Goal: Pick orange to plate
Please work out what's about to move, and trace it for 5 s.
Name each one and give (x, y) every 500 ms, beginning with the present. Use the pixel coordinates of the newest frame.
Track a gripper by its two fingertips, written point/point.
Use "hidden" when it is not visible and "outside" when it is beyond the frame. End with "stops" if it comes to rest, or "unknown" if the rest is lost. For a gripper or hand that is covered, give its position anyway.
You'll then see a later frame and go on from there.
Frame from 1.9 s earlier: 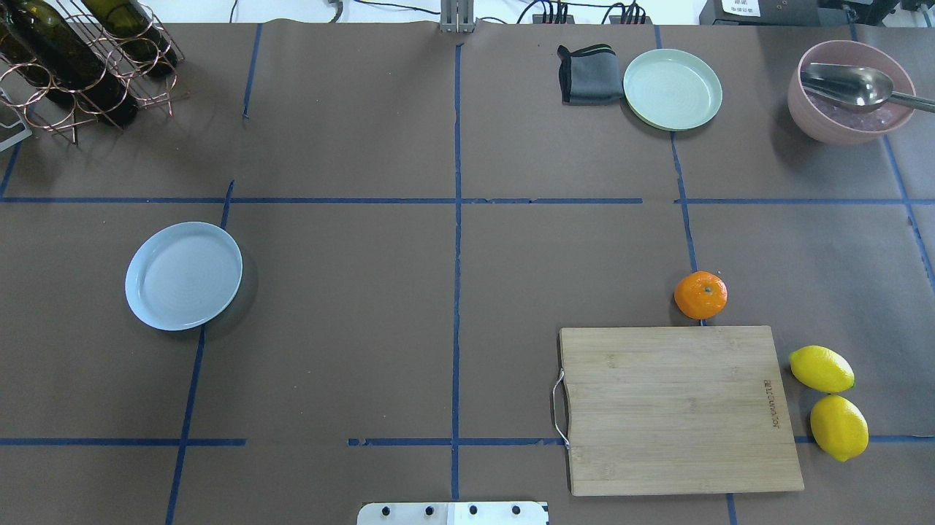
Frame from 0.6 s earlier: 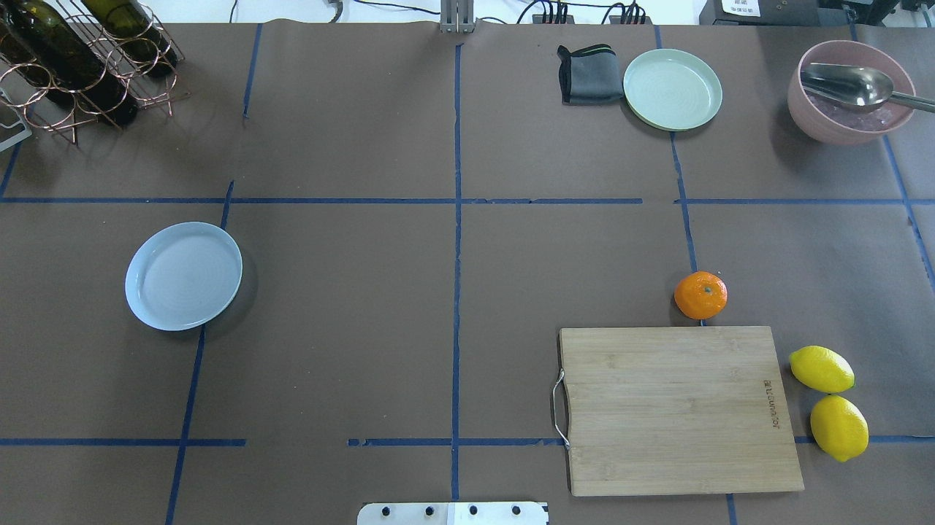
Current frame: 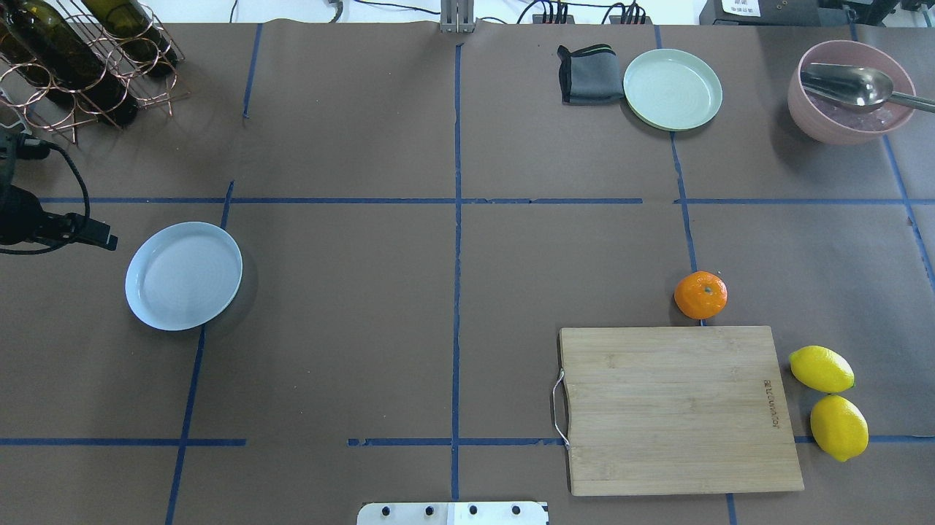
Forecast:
light blue plate: (184, 276) (184, 276) (184, 276) (184, 276) (249, 260) (329, 241) (419, 238) (443, 252) (455, 260) stops
robot's left gripper: (61, 242)/(112, 245) (95, 254)/(144, 258) (112, 256)/(154, 260) (126, 263)/(151, 266) (146, 270)/(147, 270) (239, 238)/(241, 238) (368, 248)/(370, 247) (395, 260)/(396, 260) (403, 267)/(404, 267) (407, 266)/(413, 265) (393, 259)/(426, 250)
robot's right gripper: outside outside outside outside outside outside outside outside outside outside (831, 186)/(885, 180)

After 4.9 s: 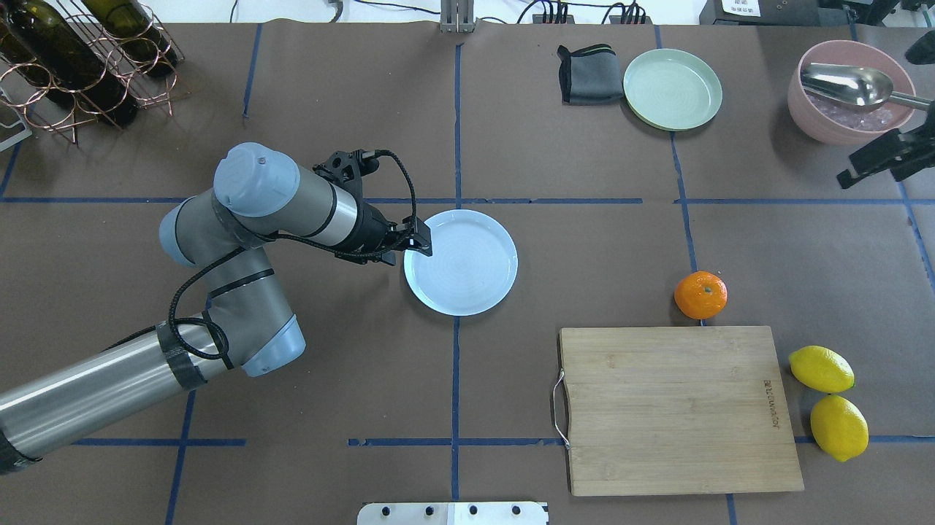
orange: (700, 295) (700, 295) (700, 295) (700, 295) (700, 295) (638, 273) (571, 250) (513, 238) (472, 247) (465, 251) (464, 254)
robot's left gripper: (394, 260)/(427, 252) (356, 246)/(391, 234) (344, 240)/(379, 229) (343, 238)/(378, 226) (343, 237)/(378, 225) (343, 236)/(379, 224) (309, 214)/(345, 200) (238, 189)/(273, 170) (211, 181)/(253, 157) stops
robot's right gripper: (851, 184)/(904, 176) (728, 232)/(783, 228) (693, 282)/(748, 277) (687, 299)/(742, 294) (686, 306)/(740, 301) (684, 308)/(729, 303) (604, 270)/(647, 270) (475, 237)/(519, 246) (448, 249)/(491, 258) (449, 262)/(490, 270) (447, 262)/(488, 270)

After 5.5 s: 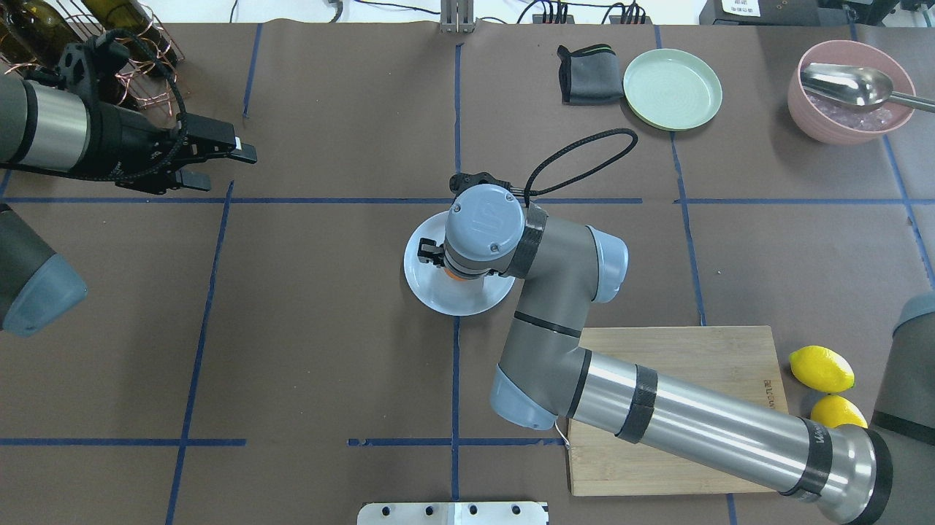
robot's left gripper: (212, 182)/(254, 158) (214, 183)/(256, 159) (215, 186)/(257, 162) (149, 178)/(195, 167) outside/(15, 196) outside outside outside outside stops
robot's right gripper: (447, 265)/(487, 273) (440, 264)/(492, 273) (453, 246)/(508, 258) (582, 187)/(640, 203) (793, 163)/(851, 162) outside outside outside outside outside outside

